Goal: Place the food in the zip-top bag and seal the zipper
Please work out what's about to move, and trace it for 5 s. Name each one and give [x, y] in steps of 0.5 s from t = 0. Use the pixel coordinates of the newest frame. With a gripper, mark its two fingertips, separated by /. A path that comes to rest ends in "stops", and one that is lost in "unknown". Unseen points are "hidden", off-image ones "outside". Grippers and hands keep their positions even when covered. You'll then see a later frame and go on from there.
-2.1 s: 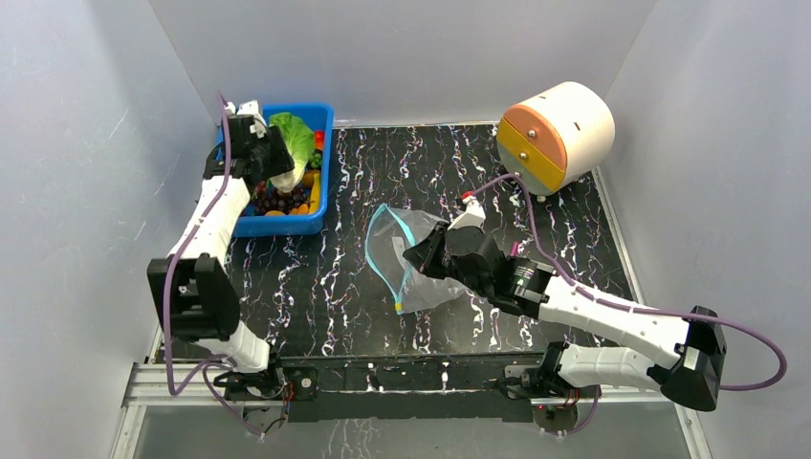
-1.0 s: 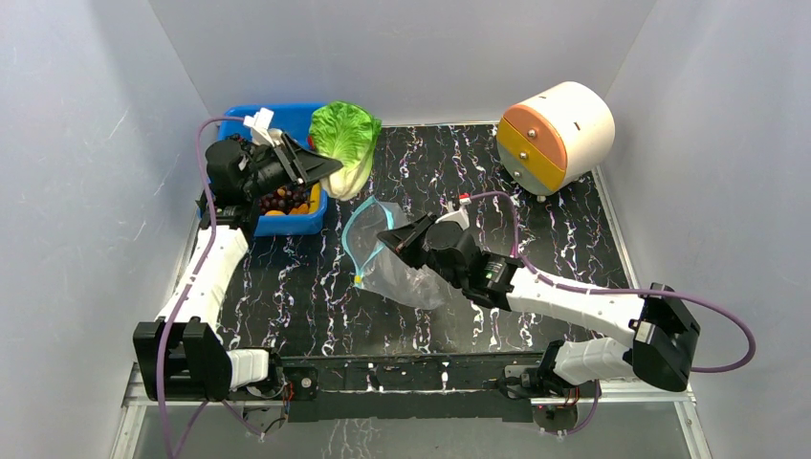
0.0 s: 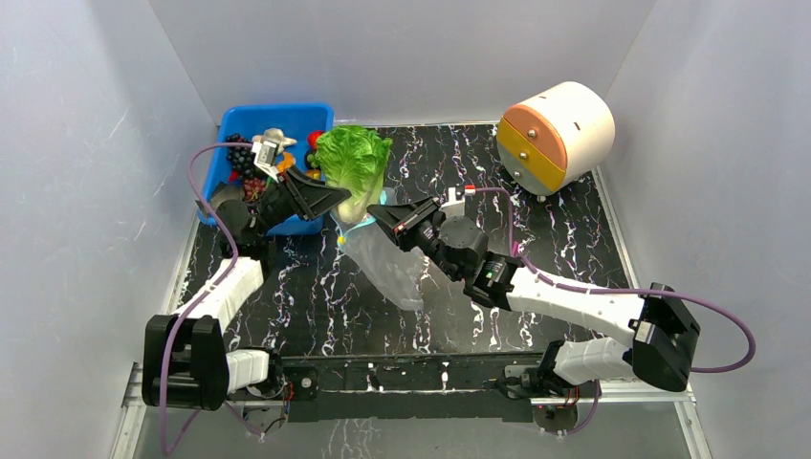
green lettuce head: [354, 169] [352, 171] [356, 174] [357, 178] [371, 187] [366, 204] [339, 247] [341, 268] stops
clear zip-top bag with blue zipper: [380, 249] [384, 252] [390, 247] [394, 246] [396, 255] [405, 257] [407, 239] [408, 244] [428, 256] stops
robot's left gripper: [350, 190]/[350, 193] [350, 193]/[351, 198] [352, 195]/[354, 208] [350, 196]/[352, 212] [348, 190]/[356, 213] [351, 193]/[357, 214] [349, 198]/[366, 205] [310, 229]/[338, 220] [311, 261]/[341, 245] [323, 277]/[350, 262] [330, 267]/[344, 260]
robot's right gripper: [370, 207]/[370, 207] [371, 203]/[371, 203] [377, 198]/[377, 198] [383, 208]/[383, 208] [389, 217]/[389, 217] [389, 224]/[389, 224] [392, 227]/[392, 227] [413, 252]/[413, 252] [419, 252]/[419, 252] [418, 255]/[418, 255] [415, 259]/[415, 259]

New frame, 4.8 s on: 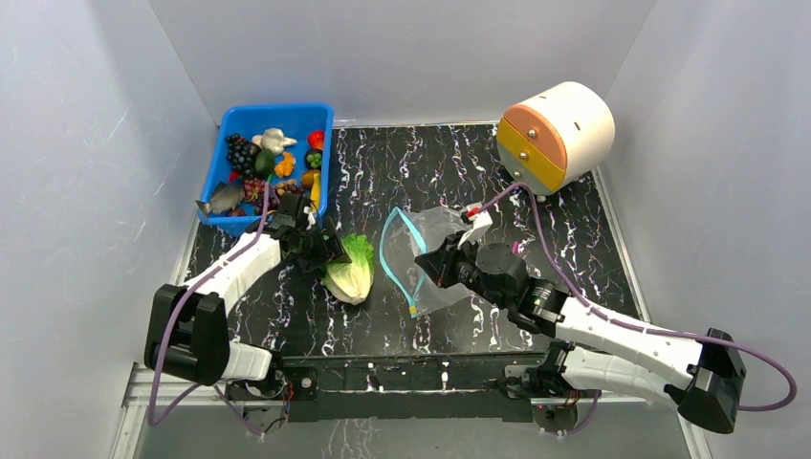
green lettuce head: [347, 268] [341, 260] [336, 200] [346, 189] [344, 197] [346, 205] [345, 200] [344, 208] [346, 215] [348, 217] [374, 224]
clear zip-top bag with blue zipper: [428, 260] [428, 261] [420, 261] [373, 260] [382, 263] [389, 257] [381, 251] [390, 263] [394, 263] [392, 257] [424, 254]
robot's left gripper: [327, 275]/[350, 263] [328, 261]/[342, 253] [323, 200]/[334, 196] [329, 190]/[338, 191] [324, 202]/[334, 206] [331, 209]/[341, 211] [331, 199]/[335, 199] [332, 216]/[335, 215] [335, 214]/[336, 210] [331, 223]/[337, 214] [325, 220]/[334, 220]
robot's right gripper: [417, 257]/[417, 257] [415, 259]/[415, 259] [404, 250]/[404, 250] [365, 219]/[365, 219] [362, 211]/[362, 211] [359, 206]/[359, 206] [364, 215]/[364, 215] [364, 214]/[364, 214] [359, 213]/[359, 213] [365, 209]/[365, 209] [388, 204]/[388, 204]

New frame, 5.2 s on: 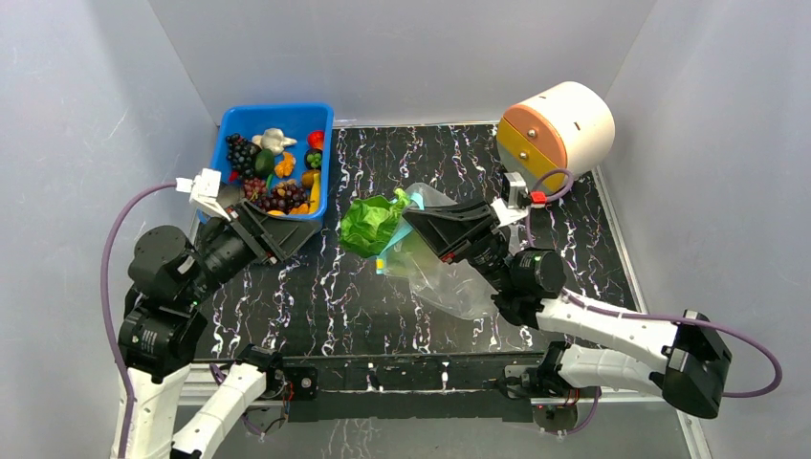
green lettuce head: [385, 228] [385, 236] [385, 245] [382, 255] [385, 257] [389, 257] [390, 254] stops
clear zip-top bag with blue zipper: [438, 254] [438, 257] [438, 260] [433, 262] [427, 264] [420, 266] [421, 263] stops
robot's left gripper: [308, 222]/[318, 220] [331, 245]/[340, 239] [359, 246]/[364, 239] [365, 243]/[365, 242] [361, 234]/[361, 234] [335, 252]/[340, 250] [346, 270]/[350, 266] [354, 270]/[358, 263] [354, 269]/[357, 265] [356, 268]/[360, 260] [361, 270]/[364, 264]
robot's right gripper: [405, 210]/[405, 210] [419, 224]/[419, 224] [392, 227]/[392, 227] [381, 230]/[381, 230] [379, 248]/[379, 248] [394, 245]/[394, 245] [399, 224]/[399, 224] [391, 221]/[391, 221] [390, 220]/[390, 220] [385, 221]/[385, 221] [381, 223]/[381, 223]

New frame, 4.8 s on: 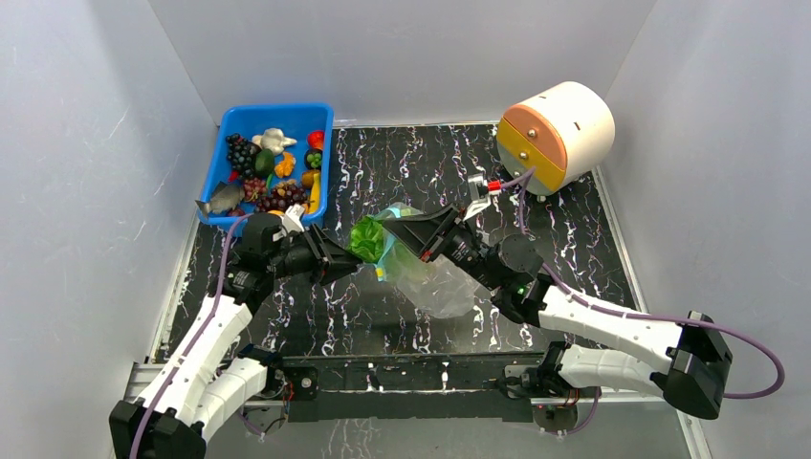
green lettuce head: [390, 249] [393, 250] [392, 251] [384, 246] [375, 242] [375, 243] [376, 245] [395, 238] [400, 244] [400, 250] [399, 252]
clear zip-top bag with blue zipper: [427, 261] [427, 262] [426, 264] [402, 252] [378, 239] [376, 238] [379, 239] [393, 235] [397, 244] [398, 251] [396, 253]
robot's left gripper: [358, 267]/[361, 262] [364, 269]/[367, 262] [369, 259]/[370, 257] [366, 237]/[366, 237] [358, 210]/[358, 210] [364, 214]/[364, 214] [367, 216]/[367, 216] [358, 202]/[365, 200] [313, 175]/[326, 172] [279, 189]/[293, 185] [281, 179]/[301, 174]
robot's right gripper: [384, 221]/[384, 221] [378, 224]/[378, 224] [379, 223]/[379, 223] [385, 229]/[385, 229] [398, 225]/[398, 225] [400, 220]/[407, 220] [412, 223]/[414, 223] [411, 214]/[411, 214] [411, 217]/[411, 217] [408, 222]/[408, 222] [407, 224]/[407, 224]

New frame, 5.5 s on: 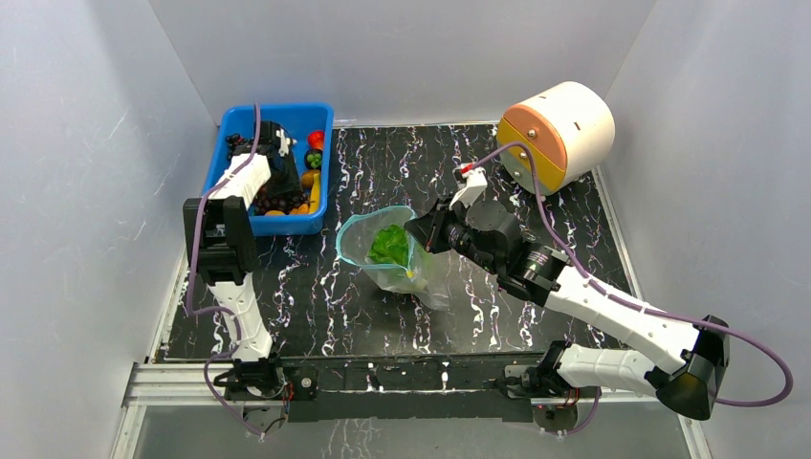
large dark red grape bunch: [281, 199] [288, 191] [292, 184] [264, 178] [274, 191] [280, 179] [263, 166] [295, 179] [316, 188] [335, 197] [345, 211]
robot's left gripper: [291, 196]/[298, 194] [286, 186]/[288, 186] [280, 165]/[282, 165] [253, 145]/[255, 144] [272, 189]/[274, 189] [258, 149]/[260, 149] [252, 129]/[254, 128] [285, 142]/[287, 141] [313, 147]/[314, 146] [338, 167]/[338, 166] [343, 185]/[343, 185]
robot's right gripper: [407, 223]/[407, 223] [407, 226]/[407, 226] [408, 228]/[408, 228] [407, 229]/[407, 229] [407, 230]/[407, 230] [409, 231]/[409, 231] [409, 231]/[409, 231] [409, 227]/[409, 227] [402, 223]/[402, 223] [394, 216]/[394, 216] [382, 217]/[382, 217]

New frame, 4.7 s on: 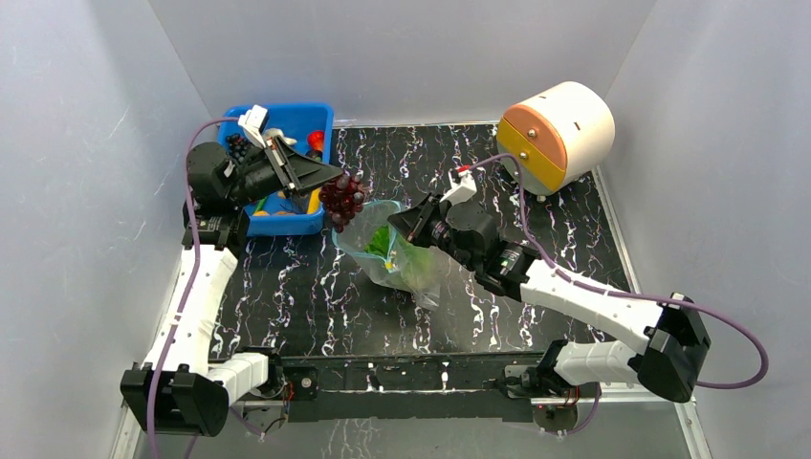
green lettuce head: [397, 254] [384, 250] [393, 254] [402, 256] [402, 249] [399, 244] [394, 242] [373, 227] [381, 224] [391, 230] [389, 233]
clear zip-top bag with blue zipper: [392, 249] [376, 247] [379, 251] [385, 251] [387, 244] [386, 239] [383, 238] [374, 227] [379, 224] [385, 230] [385, 237]
large dark red grape bunch: [342, 200] [347, 217] [354, 236] [359, 246] [364, 241] [369, 237] [371, 235] [375, 224] [382, 225] [386, 234] [387, 251]
robot's left gripper: [340, 172]/[340, 172] [345, 195]/[345, 195] [356, 222]/[357, 221] [367, 239]/[374, 235] [344, 213]/[358, 210] [325, 251]/[342, 247] [352, 260]/[352, 260] [359, 211]/[359, 211] [360, 205]/[360, 205] [357, 217]/[358, 217] [343, 204]/[357, 202]
robot's right gripper: [391, 217]/[391, 217] [382, 215]/[382, 215] [376, 214]/[376, 214] [374, 217]/[374, 217] [381, 210]/[381, 210] [387, 211]/[387, 211] [387, 216]/[387, 216] [402, 214]/[402, 214] [411, 220]/[411, 220] stops

